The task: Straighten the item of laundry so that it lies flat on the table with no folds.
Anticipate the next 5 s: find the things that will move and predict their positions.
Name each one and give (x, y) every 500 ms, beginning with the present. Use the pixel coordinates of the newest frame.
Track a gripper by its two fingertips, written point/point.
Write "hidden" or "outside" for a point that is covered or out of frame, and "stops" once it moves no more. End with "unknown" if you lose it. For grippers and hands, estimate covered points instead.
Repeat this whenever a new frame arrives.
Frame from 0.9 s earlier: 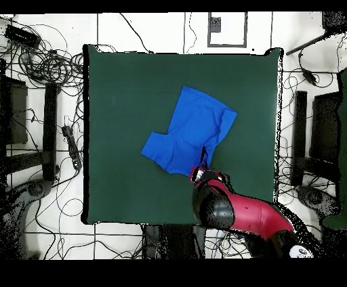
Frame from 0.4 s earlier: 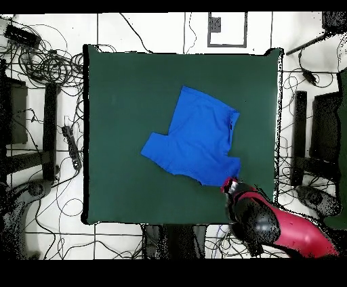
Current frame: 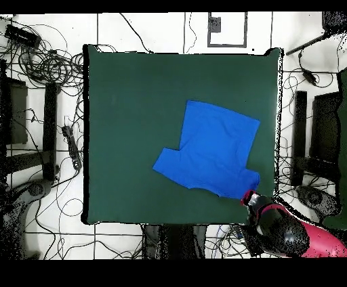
gripper: (252, 192)/(252, 192) (250, 192)/(250, 192) (239, 187)/(249, 190) (240, 186)/(250, 189) (237, 183)/(248, 186) (230, 177)/(240, 179) (232, 173)/(243, 176) (229, 172)/(240, 175) (223, 170)/(235, 172) (216, 168)/(228, 170) (216, 168)/(228, 170)

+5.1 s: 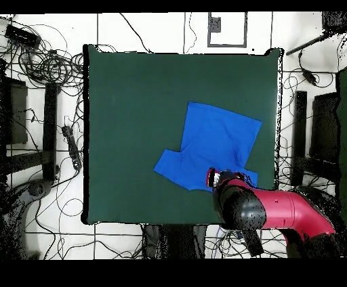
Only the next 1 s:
gripper: (216, 169)/(228, 170) (223, 170)/(235, 172) (246, 171)/(258, 175)

